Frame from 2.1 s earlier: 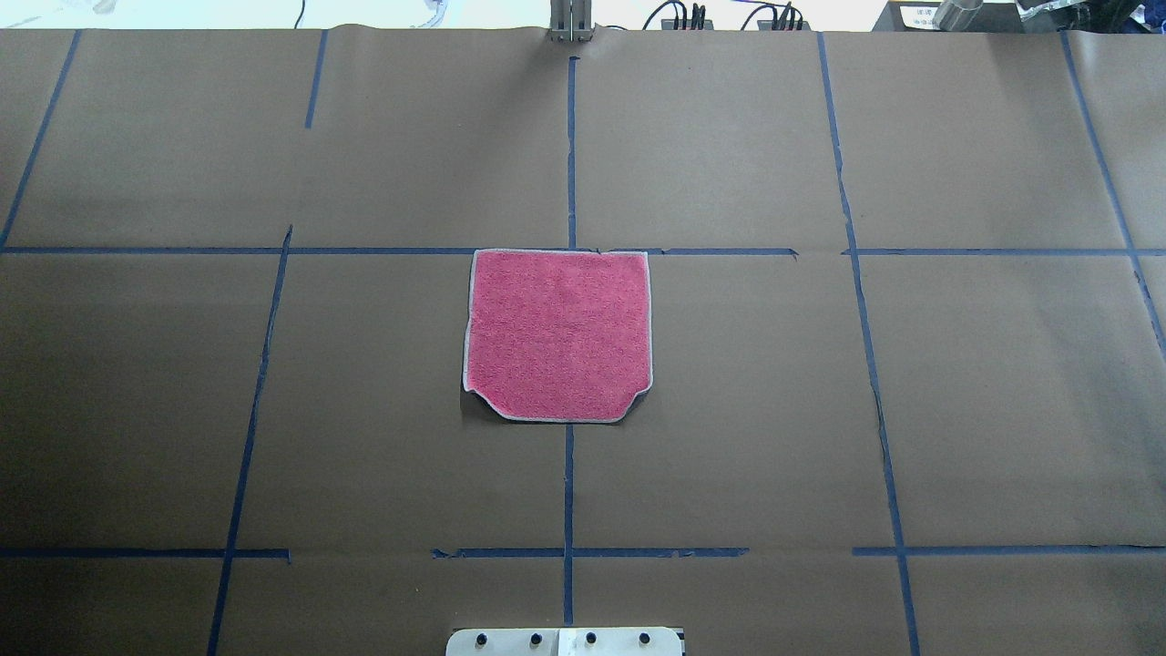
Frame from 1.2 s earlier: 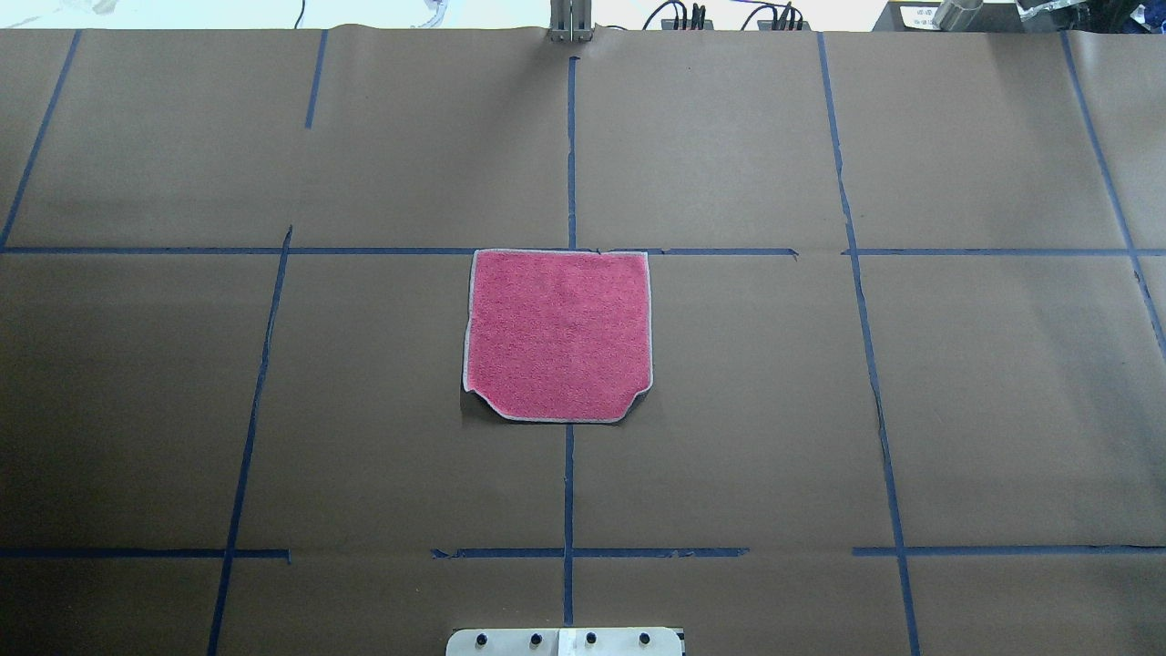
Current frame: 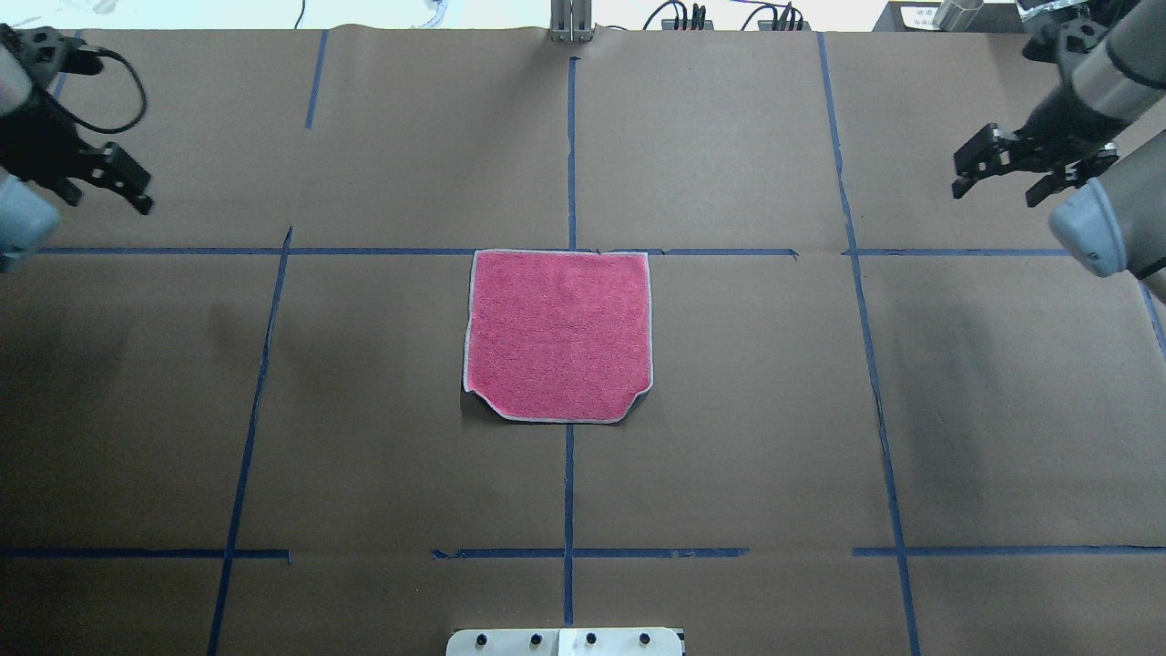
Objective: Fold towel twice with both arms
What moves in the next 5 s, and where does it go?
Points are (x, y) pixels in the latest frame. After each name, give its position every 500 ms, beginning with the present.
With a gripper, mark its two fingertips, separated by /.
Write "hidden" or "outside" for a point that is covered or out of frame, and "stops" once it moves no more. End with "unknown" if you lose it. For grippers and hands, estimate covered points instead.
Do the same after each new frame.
robot's left gripper: (76, 200)/(143, 209) (267, 242)/(335, 238) (386, 327)/(455, 305) (439, 396)/(498, 354) (454, 416)/(507, 367) (447, 413)/(498, 365) (440, 408)/(492, 362) (437, 409)/(490, 365) (445, 407)/(489, 370) (458, 402)/(488, 376) (465, 402)/(490, 381)
robot's right gripper: (959, 197)/(1028, 204) (809, 241)/(879, 257) (727, 292)/(796, 319) (663, 329)/(728, 363) (625, 344)/(686, 381) (620, 366)/(681, 402) stops

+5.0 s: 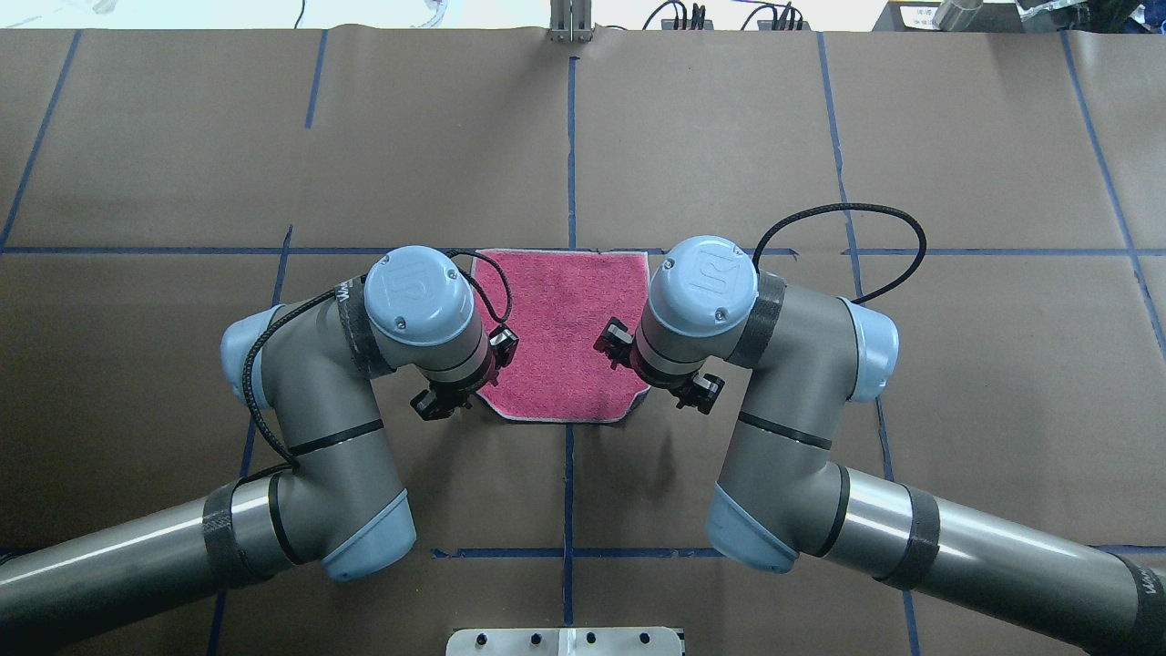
robot's left gripper: (465, 402)/(490, 381) (467, 402)/(485, 386) (476, 395)/(477, 395) (478, 395)/(478, 394) (478, 395)/(479, 395) (478, 395)/(479, 394) (478, 395)/(479, 394) (478, 395)/(479, 395) (478, 394)/(479, 394) (477, 391)/(477, 391) (474, 375)/(475, 375)
robot's right gripper: (620, 366)/(680, 401) (620, 365)/(680, 401) (620, 365)/(679, 401) (621, 367)/(680, 402) (614, 366)/(671, 402) (605, 372)/(661, 408) (619, 386)/(644, 402) (629, 396)/(630, 397) (629, 397)/(629, 397) (631, 384)/(631, 384) (634, 361)/(634, 361)

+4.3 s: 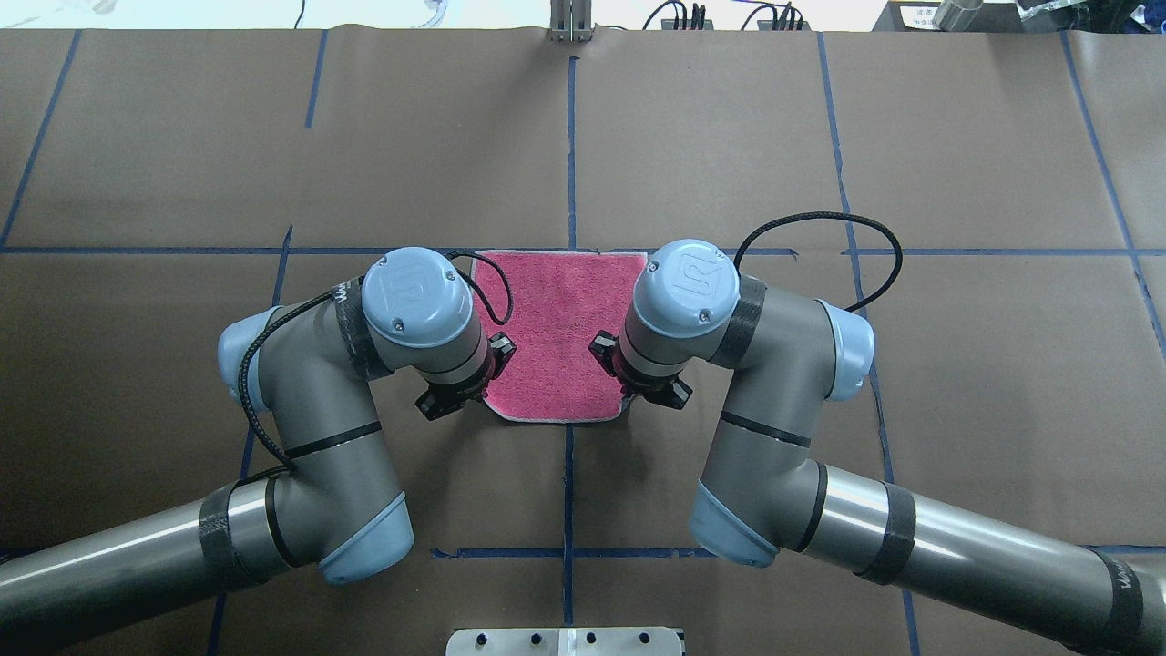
pink and grey towel: (559, 335) (557, 336) (555, 336) (552, 337) (552, 351) (550, 366) (550, 374) (550, 369) (550, 362) stops
robot's left gripper: (478, 394)/(478, 393) (476, 382)/(477, 382) (468, 377)/(469, 377) (455, 398)/(455, 398) (459, 412)/(459, 412) (467, 430)/(468, 430) (469, 439)/(470, 439) (466, 426)/(466, 425) (457, 407)/(458, 406) (457, 396)/(457, 396) (464, 381)/(464, 380)
robot's right gripper: (630, 390)/(630, 390) (632, 370)/(632, 370) (639, 359)/(639, 359) (652, 380)/(652, 380) (652, 399)/(652, 399) (641, 416)/(641, 416) (636, 423)/(636, 423) (639, 415)/(639, 415) (647, 405)/(648, 405) (646, 396)/(647, 396) (641, 377)/(641, 377)

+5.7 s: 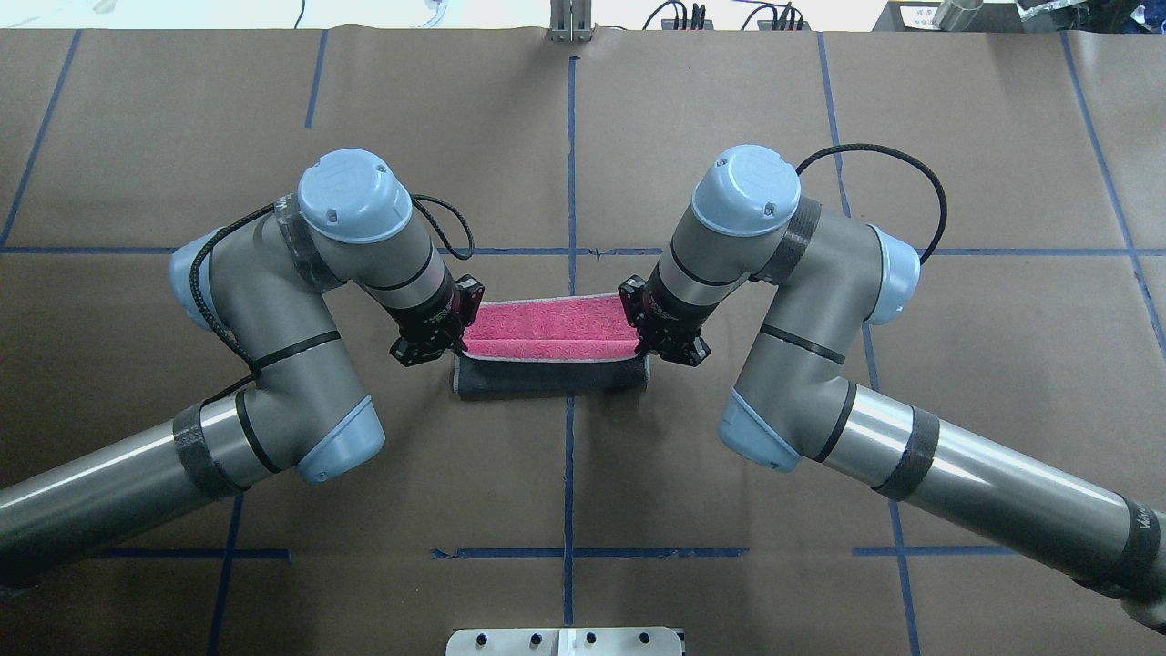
robot's left gripper: (458, 350)/(458, 350) (453, 342)/(454, 341) (456, 335)/(457, 335) (457, 326)/(460, 323) (432, 310)/(471, 277) (386, 257)/(444, 219) (360, 240)/(424, 218) (383, 276)/(447, 262) (402, 309)/(464, 291) (421, 353)/(482, 330) (430, 377)/(491, 355)
robot's right gripper: (644, 353)/(644, 353) (644, 348)/(645, 348) (643, 342)/(643, 342) (639, 329)/(643, 333) (636, 277)/(671, 310) (682, 204)/(735, 246) (788, 199)/(850, 224) (936, 211)/(1003, 216) (1080, 219)/(1146, 214) (1121, 220)/outside (1122, 217)/outside

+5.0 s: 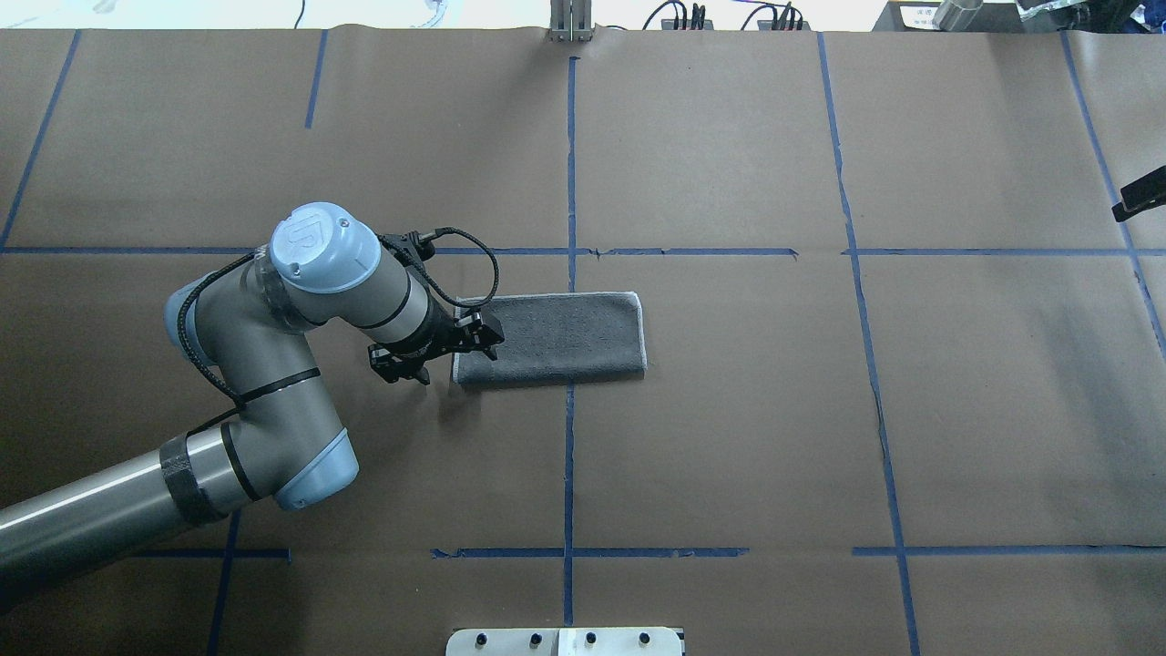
pink and grey towel: (548, 339) (548, 339) (548, 339) (552, 339) (557, 338) (565, 336) (579, 334) (596, 331) (605, 327) stops
robot's left gripper: (430, 377)/(491, 355) (439, 379)/(489, 362) (447, 379)/(484, 366) (456, 378)/(480, 370) (472, 374)/(473, 374) (489, 363)/(491, 363) (525, 332)/(526, 332) (583, 336)/(584, 336) (623, 326)/(624, 326) (649, 325)/(651, 326) (652, 326)/(663, 332)
robot's right gripper: (1122, 217)/outside (1121, 215)/outside (1120, 214)/outside (1120, 214)/outside (1121, 214)/outside (1122, 214)/outside (1126, 215)/outside (1138, 215)/outside (1151, 216)/outside stops

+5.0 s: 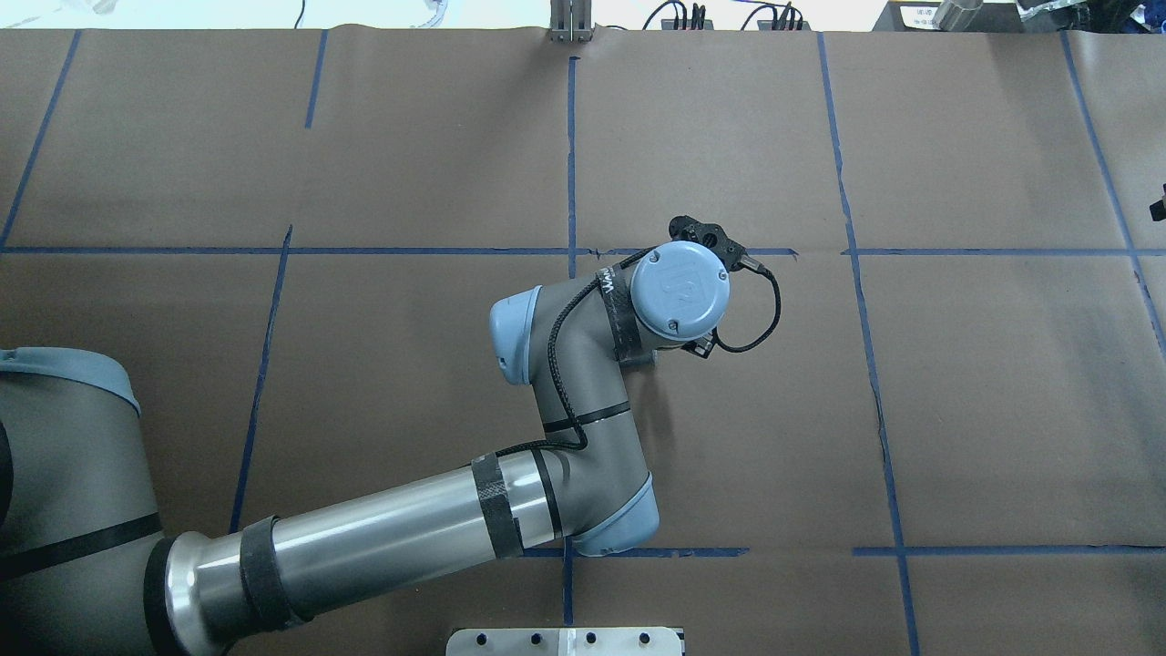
robot's left gripper: (652, 326)/(661, 332) (646, 307)/(695, 334) (575, 256)/(639, 282) (383, 192)/(448, 204) (155, 142)/(218, 153) outside/(25, 172) outside outside outside outside outside
robot's right gripper: (1159, 216)/outside (1160, 217)/outside (1147, 199)/outside (1133, 179)/outside (1164, 167)/outside outside outside outside outside outside outside

